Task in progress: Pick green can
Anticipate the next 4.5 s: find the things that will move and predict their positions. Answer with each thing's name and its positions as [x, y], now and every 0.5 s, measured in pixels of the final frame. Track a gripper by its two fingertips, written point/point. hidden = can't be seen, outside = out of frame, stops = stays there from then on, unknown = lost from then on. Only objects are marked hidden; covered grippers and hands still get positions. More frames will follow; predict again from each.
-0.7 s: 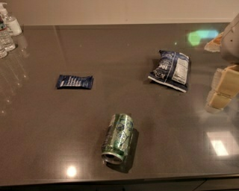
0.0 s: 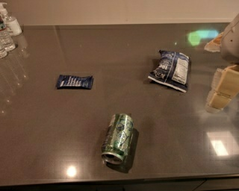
green soda can: [118, 138] [118, 138] [118, 138] [118, 138] [118, 138] [118, 138] [116, 137] [115, 133] [118, 123] [120, 100]
robot gripper: [205, 48]/[209, 111] [143, 63]/[177, 125] [111, 79]/[161, 134] [94, 94]/[153, 139] [89, 107]/[148, 144] [88, 119]/[144, 148] [94, 126]/[135, 147] [101, 126]/[129, 142] [104, 116]/[133, 132] [106, 92]/[137, 111]

